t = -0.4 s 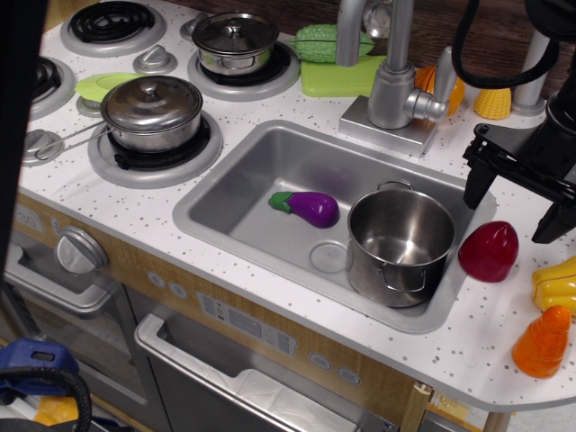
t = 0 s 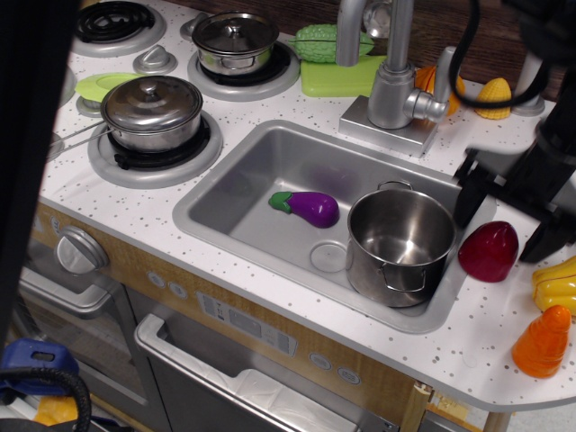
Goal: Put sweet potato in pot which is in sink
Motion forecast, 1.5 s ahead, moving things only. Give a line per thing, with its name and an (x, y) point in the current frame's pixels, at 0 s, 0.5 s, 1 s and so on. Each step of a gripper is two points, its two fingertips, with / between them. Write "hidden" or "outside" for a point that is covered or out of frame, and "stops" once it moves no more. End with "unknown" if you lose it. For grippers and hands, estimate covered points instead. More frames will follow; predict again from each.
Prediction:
dark red toy sweet potato: (489, 252) (486, 251) (466, 232) (433, 209)
black robot gripper: (460, 225)/(527, 261) (450, 248)/(510, 280) (430, 232)/(485, 266) (400, 206)/(449, 240)

